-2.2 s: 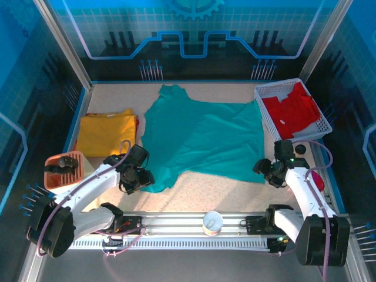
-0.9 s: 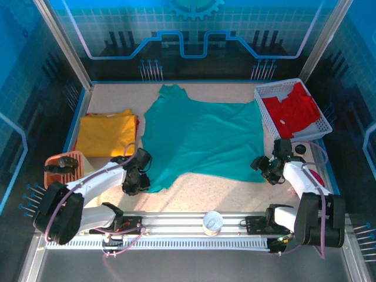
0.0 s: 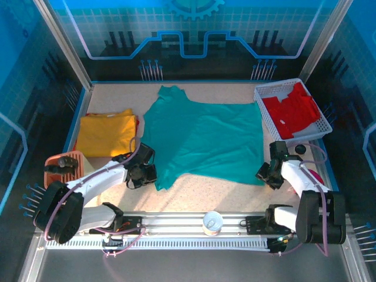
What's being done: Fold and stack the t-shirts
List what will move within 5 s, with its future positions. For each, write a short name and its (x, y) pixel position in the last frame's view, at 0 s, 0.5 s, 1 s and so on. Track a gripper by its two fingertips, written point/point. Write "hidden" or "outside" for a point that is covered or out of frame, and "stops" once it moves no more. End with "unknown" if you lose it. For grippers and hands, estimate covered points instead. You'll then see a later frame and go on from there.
teal t-shirt: (199, 140) (200, 140) (199, 133) (194, 119) (187, 138) (195, 173) (199, 167) (201, 161) (201, 166) (201, 173) (202, 173)
left gripper: (153, 182)/(154, 180) (154, 181)/(156, 179) (151, 149)/(152, 145) (131, 105)/(131, 97) (97, 107)/(95, 95) (137, 96)/(137, 88) (153, 112)/(153, 106) (156, 103)/(155, 98) (153, 118)/(152, 113) (149, 140)/(149, 136) (147, 153)/(147, 149)
right gripper: (266, 184)/(257, 177) (258, 179)/(255, 175) (257, 150)/(255, 146) (269, 112)/(269, 104) (286, 109)/(289, 98) (274, 119)/(276, 111) (256, 137)/(257, 133) (260, 127)/(261, 124) (261, 135)/(262, 132) (261, 149)/(261, 146) (263, 153)/(262, 150)

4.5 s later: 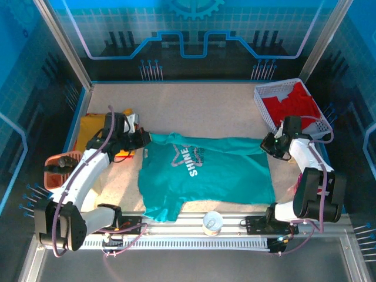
teal t-shirt: (201, 173) (202, 173) (202, 174) (202, 174) (202, 174) (202, 168) (201, 152) stops
left gripper: (149, 140)/(149, 136) (147, 153)/(147, 149) (144, 164)/(145, 160) (143, 164)/(150, 158) (153, 148)/(164, 141) (159, 148)/(169, 143) (160, 133)/(170, 128) (157, 128)/(169, 122) (152, 133)/(167, 126) (148, 156)/(162, 149) (144, 180)/(158, 173)
right gripper: (261, 149)/(261, 146) (263, 153)/(262, 150) (266, 157)/(262, 153) (269, 158)/(255, 148) (257, 147)/(243, 140) (251, 145)/(237, 140) (248, 131)/(235, 126) (247, 123)/(233, 118) (253, 140)/(239, 133) (256, 150)/(241, 143) (258, 160)/(243, 152)

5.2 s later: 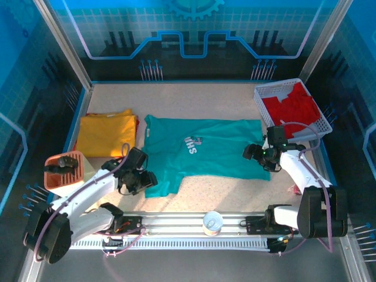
teal t-shirt: (201, 152) (201, 152) (201, 152) (201, 152) (201, 152) (201, 151) (201, 151) (202, 146) (203, 141) (204, 138) (204, 138)
left gripper: (142, 189)/(156, 183) (141, 195)/(155, 189) (140, 200)/(154, 193) (141, 200)/(152, 194) (142, 200)/(150, 196) (145, 197)/(151, 194) (154, 183)/(157, 181) (153, 165)/(155, 162) (153, 145)/(155, 142) (156, 131)/(158, 128) (157, 126)/(160, 123)
right gripper: (259, 164)/(244, 156) (262, 165)/(248, 157) (265, 168)/(251, 158) (269, 175)/(256, 163) (271, 182)/(258, 171) (267, 178)/(260, 172) (262, 175)/(259, 170) (262, 161)/(260, 158) (263, 151)/(261, 147) stops

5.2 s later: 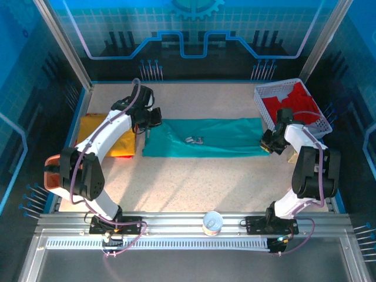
left gripper: (158, 125)/(160, 122) (159, 123)/(161, 121) (158, 123)/(162, 120) (155, 132)/(163, 128) (152, 142)/(164, 136) (150, 149)/(165, 142) (151, 149)/(165, 144) stops
right gripper: (265, 150)/(261, 145) (270, 150)/(256, 138) (268, 154)/(253, 143) (265, 154)/(250, 142) (262, 153)/(247, 141) (260, 153)/(245, 141) (261, 153)/(245, 141) (260, 152)/(245, 141) (256, 151)/(240, 140) (251, 150)/(235, 139) (246, 148)/(230, 139)

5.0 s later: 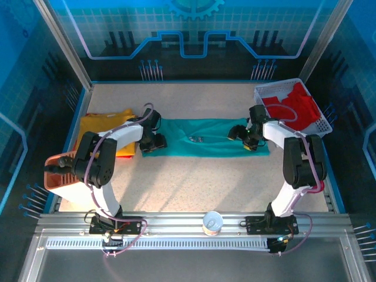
teal t-shirt: (204, 137) (204, 137) (204, 137) (205, 137) (205, 136) (203, 137) (201, 138) (196, 140) (192, 148) stops
left gripper: (150, 152)/(165, 146) (152, 149)/(168, 144) (154, 147)/(171, 141) (157, 143)/(173, 138) (160, 137)/(176, 133) (163, 130)/(178, 126) (165, 123)/(181, 119) (169, 118)/(184, 114) (177, 116)/(193, 113) (172, 111)/(188, 107) (153, 147)/(171, 141)
right gripper: (246, 148)/(230, 139) (250, 144)/(234, 136) (255, 140)/(239, 133) (258, 137)/(242, 131) (255, 139)/(238, 134) (243, 149)/(225, 144) (231, 158)/(212, 154) (215, 167)/(194, 163) (194, 176)/(175, 173) (203, 156)/(184, 154) (202, 128)/(186, 127)

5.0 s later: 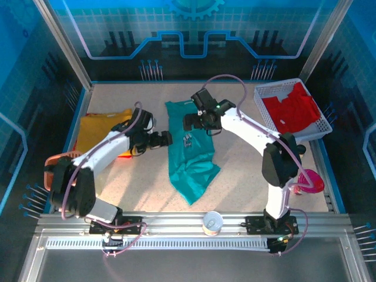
teal t-shirt: (192, 148) (192, 148) (192, 148) (196, 147) (207, 140) stops
left gripper: (153, 147)/(171, 141) (142, 166)/(162, 157) (144, 170)/(163, 162) (145, 170)/(164, 162) (150, 173)/(169, 165) (157, 175)/(176, 168) (161, 175)/(180, 169) (166, 179)/(181, 174) (173, 181)/(184, 177) (180, 183)/(186, 180) (186, 186)/(188, 183)
right gripper: (202, 128)/(186, 127) (198, 126)/(182, 126) (194, 129)/(177, 129) (202, 125)/(186, 123) (216, 115)/(199, 112) (217, 108)/(201, 106) (234, 143)/(217, 140) (239, 174)/(224, 169) (235, 177)/(225, 174) (231, 181)/(226, 178) (229, 186)/(227, 183)

